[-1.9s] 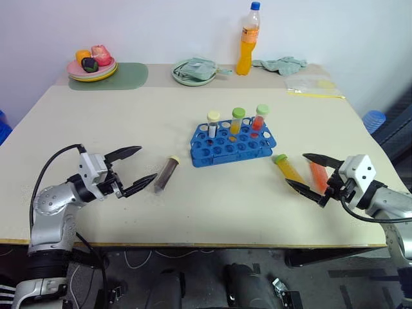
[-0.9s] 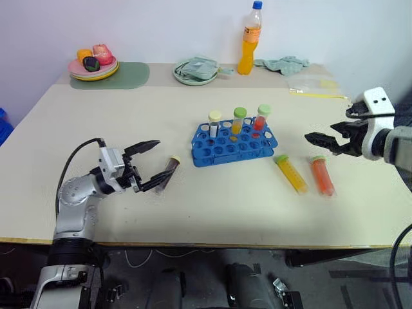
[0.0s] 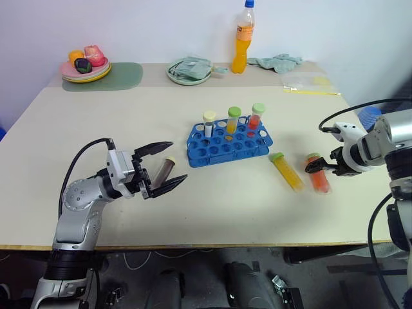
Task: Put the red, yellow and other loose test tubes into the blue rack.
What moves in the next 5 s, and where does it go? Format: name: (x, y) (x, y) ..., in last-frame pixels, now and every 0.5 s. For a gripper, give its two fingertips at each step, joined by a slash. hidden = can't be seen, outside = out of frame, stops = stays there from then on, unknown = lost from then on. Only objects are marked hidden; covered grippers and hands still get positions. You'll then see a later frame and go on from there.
red test tube with green cap: (317, 173) (317, 173) (302, 140) (287, 106) (269, 121) (264, 126) (262, 127) (263, 134) stops
left gripper: (174, 143)/(188, 174) (172, 142)/(187, 174) (171, 139)/(187, 170) (171, 135)/(186, 166) (169, 134)/(184, 164) (167, 137)/(181, 167) (167, 136)/(181, 167) (166, 135)/(181, 165) (169, 136)/(184, 166) (175, 134)/(190, 164) (177, 135)/(194, 167)
right gripper: (328, 160)/(305, 171) (321, 162)/(305, 171) (308, 132)/(292, 136) (295, 101)/(279, 101) (277, 116)/(261, 116) (271, 120)/(257, 122) (269, 120)/(256, 122) (271, 119)/(247, 126) (299, 124)/(273, 137) (307, 141)/(284, 156) (298, 159)/(275, 172)

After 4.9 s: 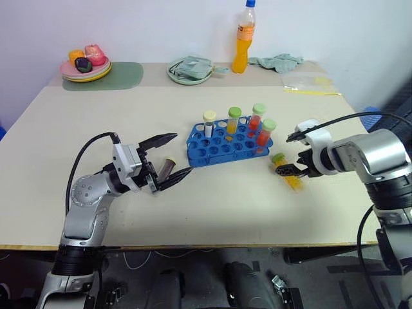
yellow test tube with green cap: (288, 173) (287, 172) (284, 175) (280, 177) (254, 151) (246, 126) (248, 126) (247, 128) (245, 129) (244, 137) (242, 139)
left gripper: (178, 135)/(194, 167) (176, 135)/(194, 166) (176, 135)/(194, 166) (176, 135)/(193, 167) (175, 135)/(192, 167) (174, 139)/(190, 169) (173, 139)/(187, 170) (171, 135)/(186, 166) (169, 131)/(184, 162) (170, 129)/(185, 160) (166, 136)/(181, 166)
right gripper: (299, 158)/(275, 171) (295, 165)/(274, 179) (290, 169)/(274, 181) (286, 174)/(274, 183) (260, 148)/(248, 157) (251, 123)/(238, 129) (254, 123)/(240, 126) (252, 127)/(239, 128) (250, 131)/(237, 129) (259, 130)/(234, 138) (280, 135)/(256, 154)

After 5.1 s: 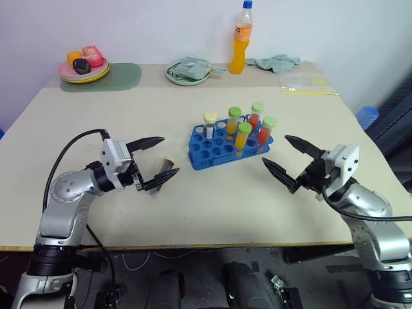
red test tube with green cap: (265, 133) (265, 133) (266, 133) (267, 133) (267, 133) (268, 133) (268, 133) (269, 134) (274, 135) stops
yellow test tube with green cap: (241, 139) (242, 139) (243, 139) (243, 139) (243, 139) (244, 139) (244, 139) (245, 139) (251, 140) stops
dark test tube with cream cap: (162, 176) (162, 176) (162, 176) (162, 176) (162, 176) (164, 176) (165, 168) (169, 134) (207, 127) (221, 129) (228, 134)
blue test tube rack: (230, 142) (230, 142) (231, 142) (231, 142) (231, 142) (232, 142) (232, 142) (233, 142) (237, 143) stops
left gripper: (165, 138)/(180, 168) (164, 141)/(174, 160) (163, 143)/(168, 151) (161, 156)/(166, 163) (161, 163)/(169, 173) (160, 172)/(170, 184) (161, 170)/(166, 177) (169, 137)/(173, 143) (204, 125)/(211, 136) (215, 127)/(224, 139) (220, 133)/(231, 144)
right gripper: (285, 136)/(262, 158) (269, 140)/(252, 166) (254, 144)/(242, 174) (247, 145)/(236, 176) (247, 145)/(236, 175) (247, 144)/(235, 174) (248, 143)/(236, 173) (252, 141)/(239, 170) (259, 137)/(243, 165) (265, 137)/(247, 164) (270, 138)/(252, 164)

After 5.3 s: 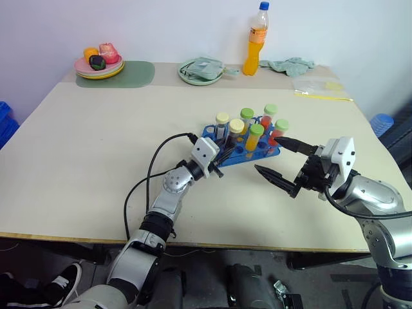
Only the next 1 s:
dark test tube with cream cap: (232, 137) (228, 143) (224, 144)
left gripper: (223, 136)/(235, 147) (218, 136)/(236, 154) (195, 133)/(216, 154)

